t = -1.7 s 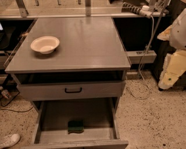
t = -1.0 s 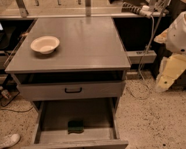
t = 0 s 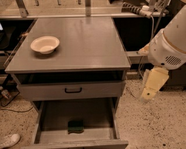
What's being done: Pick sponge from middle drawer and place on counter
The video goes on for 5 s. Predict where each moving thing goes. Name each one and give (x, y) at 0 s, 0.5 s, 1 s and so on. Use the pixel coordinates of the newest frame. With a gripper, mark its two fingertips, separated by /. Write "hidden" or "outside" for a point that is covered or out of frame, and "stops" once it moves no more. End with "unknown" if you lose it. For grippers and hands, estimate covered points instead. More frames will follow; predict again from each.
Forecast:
robot gripper with yellow fingers: (143, 101)/(138, 52) (131, 126)/(129, 76) (124, 142)/(125, 92) (115, 148)/(119, 102) (102, 147)/(106, 105) (92, 146)/(96, 108) (90, 144)/(94, 108) (88, 142)/(91, 108) (85, 141)/(89, 108) (83, 139)/(86, 107) (80, 137)/(84, 107)

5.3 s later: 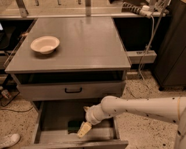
green and yellow sponge: (76, 127) (76, 127) (76, 127) (76, 127) (76, 127) (75, 127) (75, 128) (75, 128) (75, 128) (78, 125) (82, 123)
robot gripper with yellow fingers: (79, 137)/(84, 107) (76, 135)/(82, 107) (76, 136)/(81, 109) (74, 137)/(80, 111) (72, 138)/(79, 112) (71, 137)/(77, 115) (71, 132)/(74, 119) (71, 131)/(74, 120) (71, 131)/(74, 120) (74, 128)/(78, 118) (77, 125)/(82, 116)

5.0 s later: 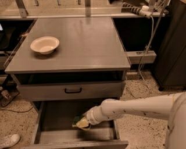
green and yellow sponge: (82, 123) (86, 117) (88, 114) (90, 110) (93, 102) (95, 95) (94, 94) (94, 79) (93, 71) (90, 65) (84, 54)
robot gripper with yellow fingers: (77, 125)/(82, 116) (80, 119)/(85, 110) (82, 116)/(87, 107) (83, 112)/(88, 103) (86, 104)/(91, 94) (87, 98)/(92, 88) (87, 96)/(92, 86) (86, 82)/(91, 71) (84, 74)/(90, 63) (83, 68)/(88, 58) (76, 57)/(81, 47)

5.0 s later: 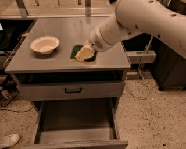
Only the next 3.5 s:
green and yellow sponge: (84, 54) (79, 50) (76, 48) (76, 51) (76, 53) stops
robot gripper with yellow fingers: (76, 57)/(81, 47) (71, 52)/(76, 43) (69, 50)/(74, 42) (70, 52)/(74, 44) (71, 54)/(75, 47) stops

